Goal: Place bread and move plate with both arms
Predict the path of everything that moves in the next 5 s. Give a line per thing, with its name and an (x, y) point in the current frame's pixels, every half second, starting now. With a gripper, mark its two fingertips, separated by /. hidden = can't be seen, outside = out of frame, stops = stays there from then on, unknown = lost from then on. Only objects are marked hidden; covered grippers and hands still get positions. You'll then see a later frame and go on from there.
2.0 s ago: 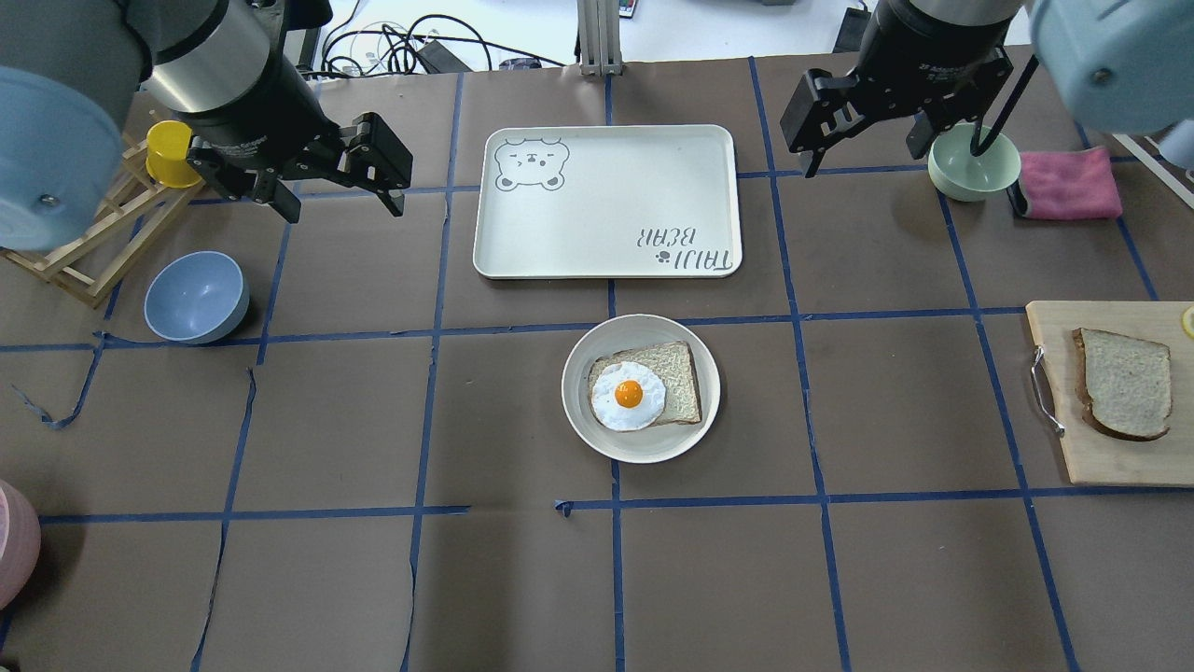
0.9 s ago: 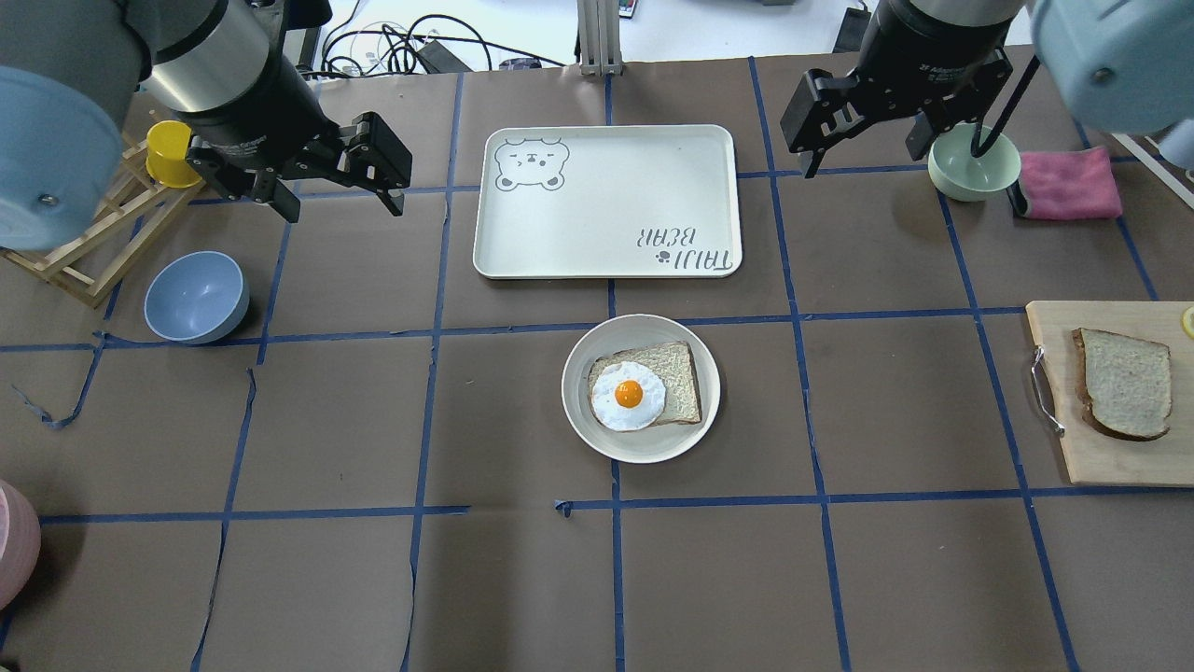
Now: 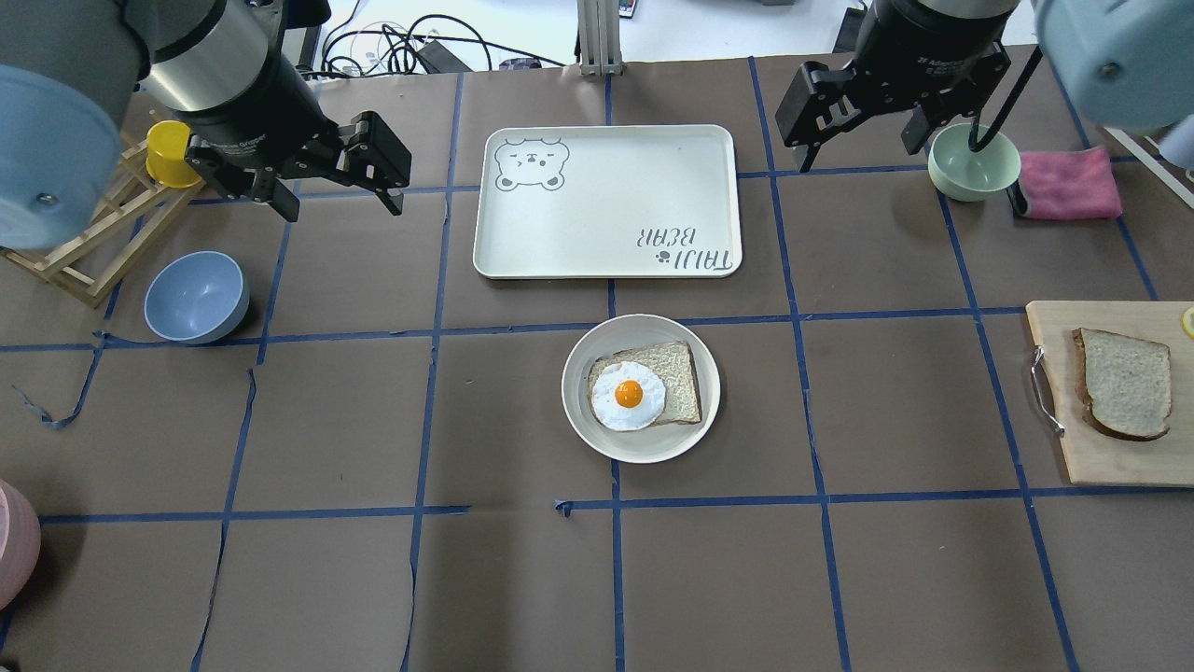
robot's right gripper: (803, 163)/(903, 147) (807, 173)/(906, 159) (812, 188)/(911, 173) (833, 183)/(933, 169) (998, 224)/(1104, 219) (1071, 320)/(1167, 327) (1057, 355)/(1143, 363) (1059, 365)/(1142, 371) (1063, 370)/(1143, 376) (1072, 380)/(1140, 386) (1084, 388)/(1128, 391)

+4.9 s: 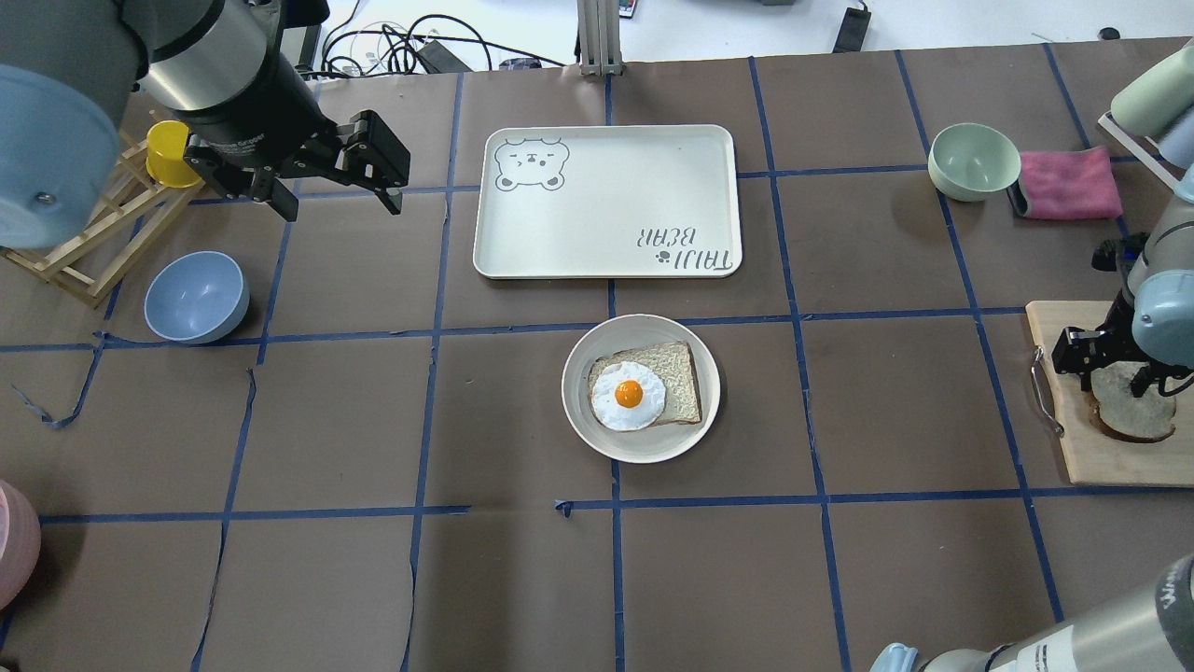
bread slice with dark crust: (1131, 390) (1137, 393) (1153, 391) (1130, 376) (971, 368) (812, 360) (696, 358) (689, 370) (683, 383) (678, 383) (673, 383)
robot's right gripper: (1078, 385)/(1137, 389) (1099, 391)/(1121, 392) (1128, 393)/(1136, 393) (1145, 360)/(1153, 359) (1042, 270)/(1050, 269) (782, 304)/(790, 303) (690, 350)/(697, 349) (679, 361)/(686, 360) (681, 376)/(688, 375) (675, 379)/(682, 379) (653, 372)/(684, 370)

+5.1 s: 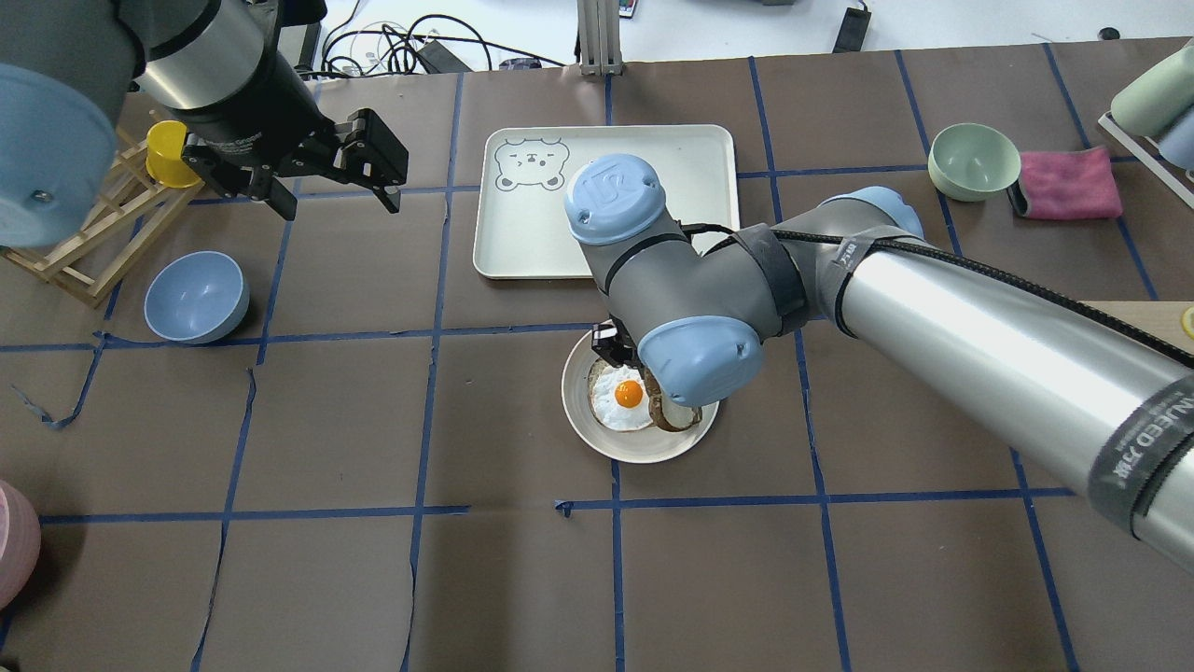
bread slice with dark crust: (672, 383) (645, 381) (645, 381) (645, 381) (645, 381) (645, 381) (645, 381) (637, 377) (638, 357) (640, 315) (610, 220)
round white plate: (640, 388) (640, 388) (640, 388) (640, 388) (640, 388) (640, 388) (640, 388) (635, 386) (635, 367) (634, 324) (607, 230)
pale bread slice: (645, 385) (645, 385) (645, 385) (645, 385) (645, 385) (645, 385) (645, 385) (640, 382) (639, 363) (638, 321) (610, 227)
fried egg: (627, 396) (627, 396) (627, 396) (627, 396) (627, 396) (627, 396) (627, 396) (622, 395) (622, 376) (620, 334) (594, 241)
robot's left gripper: (298, 212)/(392, 204) (297, 212)/(392, 204) (338, 275)/(426, 255) (436, 370)/(511, 334) (514, 427)/(575, 391) (532, 439)/(585, 406) (543, 436)/(582, 411) (559, 425)/(571, 417) (564, 405)/(566, 404) (564, 343)/(566, 341) (538, 263)/(540, 261)
robot's right gripper: (636, 372)/(683, 371) (601, 318)/(677, 323) (700, 205)/(787, 202) (811, 161)/(913, 142) (812, 172)/(913, 151) (815, 162)/(914, 143) stops

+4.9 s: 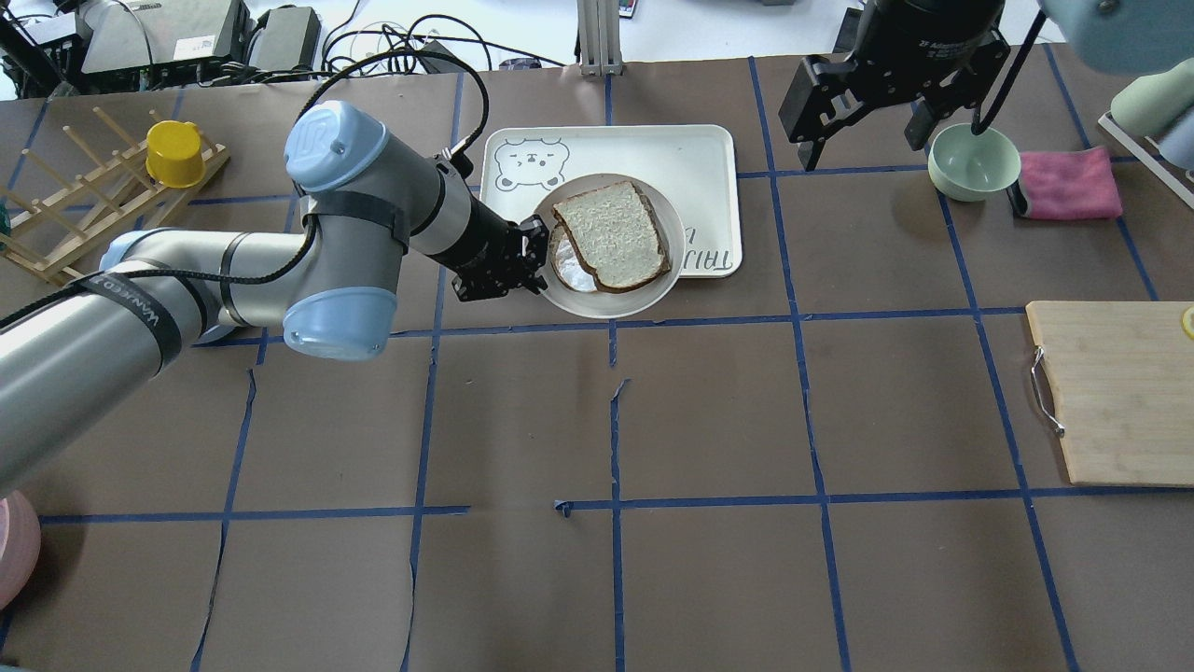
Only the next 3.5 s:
bread slice with dark crust: (610, 235) (610, 181) (610, 184) stops
round white plate: (606, 246) (608, 188) (608, 189) stops
pale bread slice: (610, 243) (612, 187) stops
fried egg: (593, 258) (595, 200) stops
robot's left gripper: (540, 287)/(542, 285) (544, 221)/(546, 219) (548, 222)/(550, 221) (533, 226)/(548, 214) (491, 228)/(548, 190) (411, 251)/(493, 222) (327, 250)/(423, 237) (314, 234)/(411, 228)

